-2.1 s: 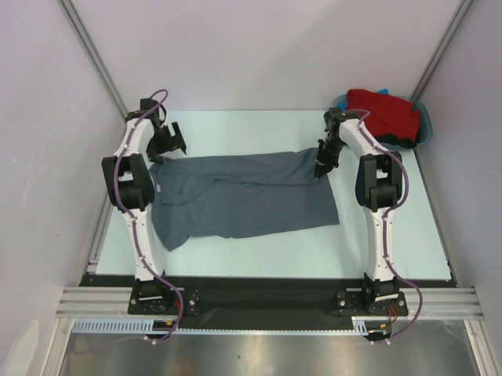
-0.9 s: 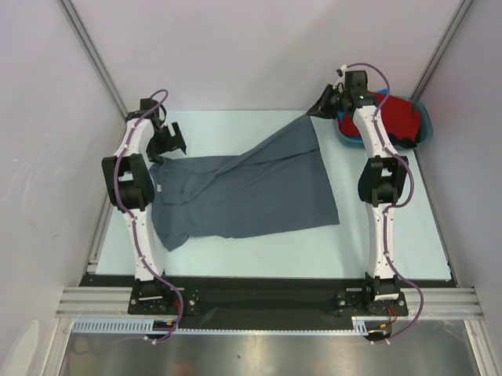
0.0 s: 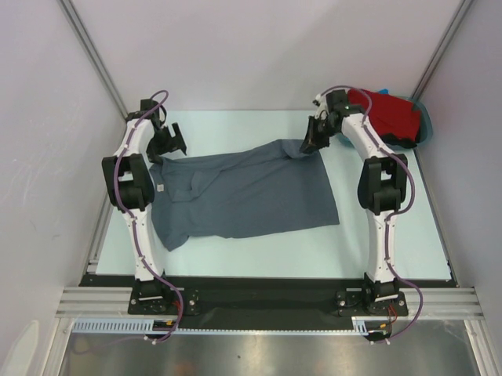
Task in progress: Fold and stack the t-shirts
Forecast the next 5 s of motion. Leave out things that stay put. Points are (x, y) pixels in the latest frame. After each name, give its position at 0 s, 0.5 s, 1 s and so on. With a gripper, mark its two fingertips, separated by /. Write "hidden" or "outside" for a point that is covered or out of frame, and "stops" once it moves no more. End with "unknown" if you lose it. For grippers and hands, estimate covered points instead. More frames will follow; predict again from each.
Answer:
robot's left gripper: (164, 163)/(185, 154) (165, 164)/(186, 154) (166, 163)/(186, 154) (166, 164)/(187, 155) (170, 165)/(190, 155) (175, 169)/(197, 160) (158, 161)/(183, 154) (171, 194)/(195, 189) (178, 181)/(202, 176) (188, 183)/(209, 179) (193, 183)/(203, 181)
robot's right gripper: (302, 151)/(302, 151) (322, 157)/(322, 157) (326, 148)/(326, 148) (320, 161)/(333, 164) (309, 130)/(322, 134) (303, 144)/(315, 148) (301, 149)/(312, 153) (304, 153)/(316, 155) stops

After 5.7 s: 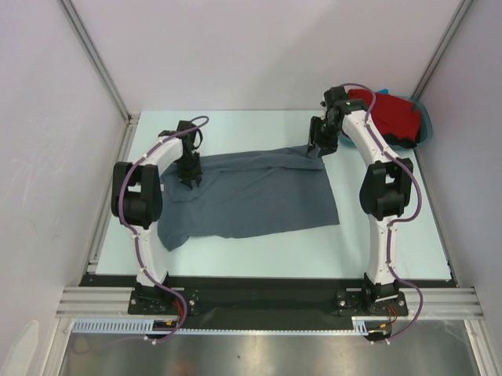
robot's left gripper: (192, 186)/(198, 186) (192, 190)/(192, 190) (185, 185)/(185, 185) (169, 192)/(191, 193) (175, 177)/(200, 175) (186, 172)/(211, 167) (187, 179)/(212, 174) (188, 178)/(212, 173) (188, 180)/(212, 175) (188, 182)/(212, 177) (183, 184)/(207, 180)
robot's right gripper: (307, 153)/(318, 156) (308, 156)/(319, 158) (308, 160)/(318, 162) (308, 161)/(318, 163) (292, 146)/(300, 148) (282, 169)/(287, 171) (293, 175)/(298, 176) (284, 161)/(289, 162) (284, 168)/(289, 169) (295, 173)/(303, 175) (285, 138)/(294, 139)

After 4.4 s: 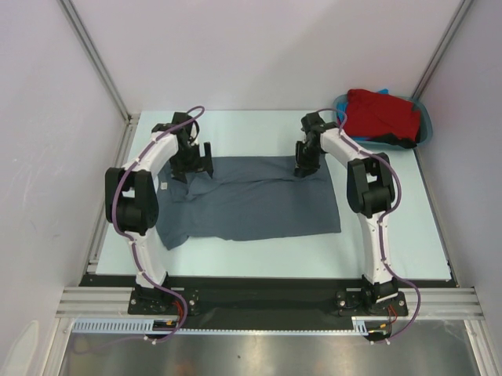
robot's left gripper: (188, 182)/(212, 177) (183, 183)/(207, 178) (194, 188)/(207, 185) (198, 210)/(209, 208) (187, 200)/(213, 197) (188, 180)/(213, 180) (188, 182)/(211, 182) (192, 185)/(202, 184) (198, 187)/(198, 187) (194, 182)/(194, 182) (193, 185)/(195, 185)
robot's right gripper: (296, 175)/(303, 176) (285, 136)/(294, 138) (286, 146)/(296, 148) (288, 153)/(298, 154) (287, 158)/(297, 159) (289, 156)/(299, 157) (290, 158)/(300, 159) (291, 160)/(301, 161) (291, 162)/(301, 163) (288, 163)/(298, 164) (287, 164)/(297, 165)

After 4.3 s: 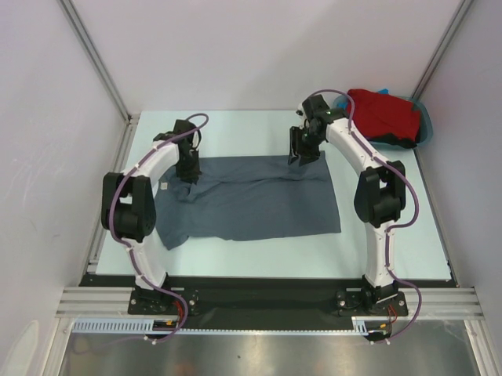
robot's left gripper: (194, 183)/(196, 182) (192, 184)/(194, 184) (195, 187)/(196, 187) (178, 192)/(195, 191) (171, 193)/(187, 191) (180, 195)/(187, 194) (186, 195)/(186, 195) (171, 193)/(171, 193) (156, 199)/(173, 197) (162, 178)/(178, 175) (169, 182)/(183, 179)

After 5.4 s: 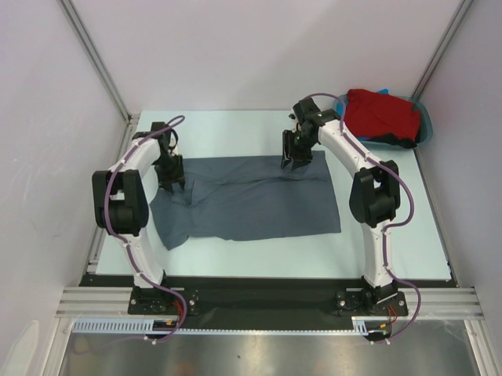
robot's left gripper: (174, 192)/(184, 189) (182, 199)/(182, 198) (180, 202)/(180, 202) (168, 225)/(188, 220) (179, 190)/(203, 183) (195, 191)/(215, 185) (204, 190)/(207, 189) (205, 195)/(206, 194) (213, 205)/(217, 204) (188, 199)/(213, 196) (168, 228)/(196, 222)
robot's right gripper: (282, 167)/(292, 168) (282, 167)/(291, 169) (282, 168)/(291, 169) (282, 169)/(292, 171) (281, 167)/(290, 168) (281, 167)/(291, 168) (282, 167)/(291, 168) (283, 167)/(292, 168) (283, 170)/(292, 171) (288, 172)/(298, 173) (311, 192)/(321, 193)

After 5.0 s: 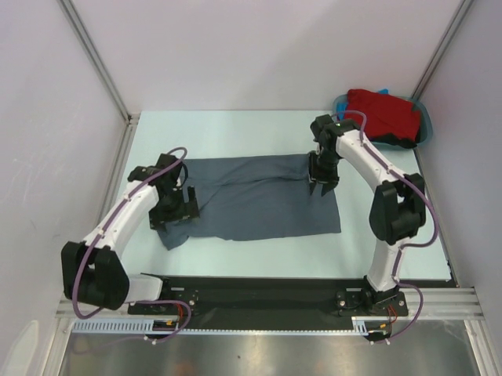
robot's left gripper: (167, 231)/(195, 224) (160, 249)/(189, 242) (156, 266)/(184, 259) (170, 244)/(196, 234) (163, 260)/(185, 241) (168, 255)/(187, 238) (174, 244)/(176, 243) (172, 237)/(172, 237) (171, 232)/(171, 232) (171, 233)/(171, 233) (169, 221)/(169, 221)
robot's right gripper: (312, 193)/(322, 194) (328, 209)/(339, 211) (336, 214)/(347, 218) (334, 214)/(344, 219) (335, 211)/(345, 216) (338, 211)/(347, 216) (338, 211)/(348, 216) (337, 214)/(347, 220) (334, 223)/(343, 227) (335, 228)/(339, 230) (335, 223)/(335, 223)

